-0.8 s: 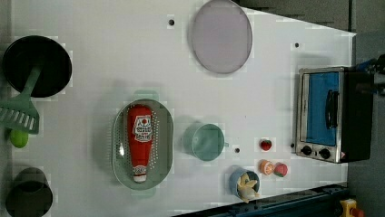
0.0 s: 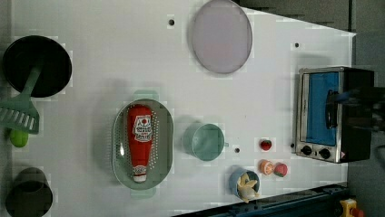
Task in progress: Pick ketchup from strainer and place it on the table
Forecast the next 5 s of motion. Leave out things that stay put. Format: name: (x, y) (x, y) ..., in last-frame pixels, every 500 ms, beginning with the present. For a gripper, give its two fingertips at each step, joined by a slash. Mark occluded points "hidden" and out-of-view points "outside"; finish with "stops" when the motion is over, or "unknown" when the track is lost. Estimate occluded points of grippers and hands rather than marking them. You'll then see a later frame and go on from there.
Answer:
red plush ketchup bottle: (140, 140) (140, 140) (140, 140) (141, 140) (143, 140) (153, 139) (162, 137) (193, 115) (242, 88) (281, 91) (277, 106)
green oval strainer: (143, 144) (143, 144) (143, 144) (144, 144) (145, 144) (145, 141) (145, 138) stops
black robot gripper: (330, 98)/(338, 117) (221, 126)/(224, 132) (158, 135)/(159, 138) (145, 138)/(144, 140) (135, 139)/(133, 141) (146, 138)/(143, 140) (156, 137)/(153, 139) (185, 115)/(186, 117) (234, 86)/(239, 93) (275, 87)/(284, 99) (273, 100)/(285, 113)

